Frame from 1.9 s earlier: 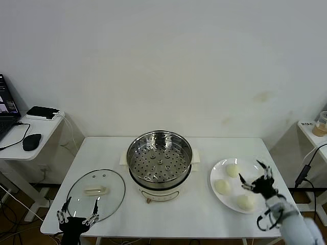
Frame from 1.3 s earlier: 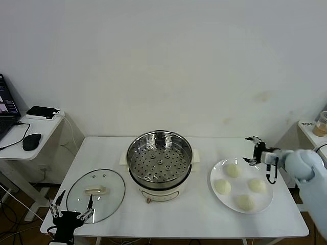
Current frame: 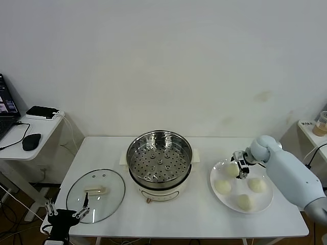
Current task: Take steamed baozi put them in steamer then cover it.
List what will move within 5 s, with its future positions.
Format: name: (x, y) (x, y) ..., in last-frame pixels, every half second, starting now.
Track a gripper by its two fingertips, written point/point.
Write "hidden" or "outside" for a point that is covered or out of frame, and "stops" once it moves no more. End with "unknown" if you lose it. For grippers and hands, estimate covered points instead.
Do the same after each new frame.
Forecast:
white baozi: (234, 170) (232, 168) (233, 166) (230, 150) (199, 124) (170, 130) (160, 138) (157, 142) (155, 144) stops
robot's left gripper: (59, 179)/(86, 183) (57, 178)/(84, 182) (57, 177)/(85, 181) (60, 175)/(87, 179) (58, 175)/(85, 178) (54, 174)/(82, 178) (51, 175)/(79, 178) (50, 174)/(79, 177) (49, 173)/(78, 176) (49, 170)/(78, 173) (53, 163)/(81, 167)
robot's right gripper: (231, 155)/(236, 171) (232, 158)/(235, 170) (234, 157)/(237, 169) (228, 133)/(231, 146) (190, 110)/(194, 123) (158, 123)/(167, 133) (149, 135)/(160, 142) (148, 137)/(160, 142) (148, 133)/(164, 140) (163, 118)/(177, 133) (207, 132)/(215, 152)

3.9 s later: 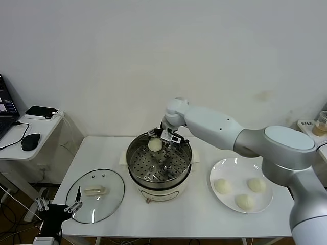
white baozi: (222, 186) (222, 186) (222, 186) (222, 186) (222, 186) (222, 186) (222, 186) (223, 180) (214, 162) (183, 135) (151, 144)
robot's left gripper: (50, 173)/(78, 177) (49, 171)/(78, 174) (52, 164)/(80, 168) (53, 161)/(80, 165) (49, 163)/(77, 166) (48, 162)/(75, 166) (47, 162)/(75, 166) (47, 161)/(75, 165) (48, 159)/(76, 163) (47, 156)/(75, 160) (46, 155)/(75, 159)
robot's right gripper: (148, 135)/(164, 142) (157, 120)/(171, 133) (199, 127)/(208, 145) (223, 155)/(229, 175) (225, 166)/(232, 185) (220, 169)/(226, 188) (218, 173)/(223, 188) (221, 169)/(225, 183) (218, 141)/(222, 156) (178, 117)/(182, 133) (144, 134)/(147, 148)

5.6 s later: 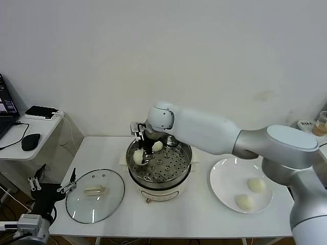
white baozi: (245, 202) (245, 202) (245, 202) (245, 202) (245, 202) (245, 202) (245, 202) (245, 202) (245, 200) (245, 184) (228, 151)
robot's left gripper: (45, 154)/(74, 158) (46, 153)/(76, 157) (47, 151)/(76, 155) (49, 152)/(77, 156) (51, 155)/(79, 159) (52, 157)/(80, 161) (52, 158)/(79, 162) (52, 158)/(79, 162) (52, 157)/(79, 161) stops
robot's right gripper: (138, 146)/(141, 160) (141, 143)/(145, 161) (159, 130)/(167, 148) (206, 138)/(215, 157) (245, 166)/(254, 187) (249, 180)/(257, 202) (247, 185)/(253, 206) (245, 189)/(250, 206) (245, 190)/(249, 204) (246, 174)/(249, 187) (227, 138)/(229, 151)

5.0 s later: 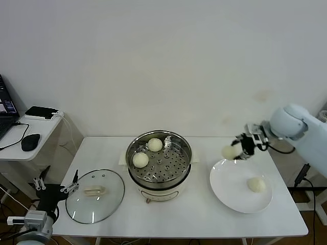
white baozi: (230, 152) (186, 139) (165, 155) (159, 168) (160, 173) stops
robot's left gripper: (50, 155)/(78, 160) (44, 157)/(72, 160) (37, 158)/(66, 160) (32, 158)/(62, 160) (31, 158)/(61, 160) (32, 157)/(62, 160) (35, 155)/(65, 157) (41, 154)/(70, 157) (44, 156)/(72, 160) stops
robot's right gripper: (229, 140)/(232, 153) (184, 126)/(189, 140) (160, 145)/(168, 157) (151, 159)/(163, 168) (154, 166)/(167, 173) (155, 153)/(174, 163) (178, 125)/(190, 141) (226, 134)/(234, 153) (250, 153)/(257, 172) (260, 167)/(267, 186) (257, 170)/(263, 188)

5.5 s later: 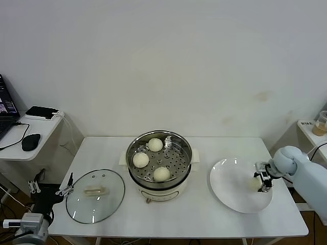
white baozi: (256, 184) (243, 164) (230, 144) (195, 141) (171, 145) (171, 154) (172, 155) (173, 156) stops
robot's left gripper: (43, 158)/(71, 162) (44, 157)/(72, 161) (44, 155)/(73, 159) (43, 156)/(71, 160) (38, 156)/(67, 160) (38, 156)/(67, 159) (38, 155)/(67, 159) (38, 154)/(67, 158) (41, 153)/(70, 156) (47, 155)/(75, 158) (51, 159)/(73, 168)
robot's right gripper: (255, 172)/(259, 186) (255, 165)/(258, 178) (233, 135)/(236, 148) (189, 120)/(191, 134) (166, 136)/(168, 150) (170, 143)/(172, 157) (172, 144)/(173, 160) (170, 138)/(171, 157) (168, 125)/(162, 145) (203, 112)/(185, 125) (256, 149)/(234, 153)

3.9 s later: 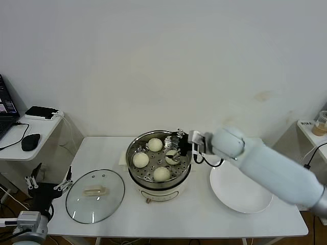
glass lid with cream handle: (96, 196) (96, 196) (96, 196) (96, 196) (96, 196) (96, 196) (96, 196) (96, 196) (95, 195) (91, 191) (76, 181)
robot's left gripper: (40, 153)/(70, 156) (46, 155)/(75, 158) (48, 157)/(73, 165) (65, 170)/(76, 183) (85, 175)/(89, 188) (92, 172)/(93, 185) (90, 166)/(91, 179) (92, 161)/(94, 174) (94, 165)/(95, 172) (93, 165)/(93, 166) (73, 156)/(74, 157)
robot's right gripper: (168, 129)/(164, 149) (191, 111)/(174, 126) (250, 141)/(229, 146) (269, 165)/(246, 167) (274, 175)/(250, 176) (278, 179)/(254, 180) (277, 182)/(253, 183) (274, 183)/(250, 185) (270, 182)/(247, 184) (266, 181)/(243, 184) (263, 179)/(240, 182)

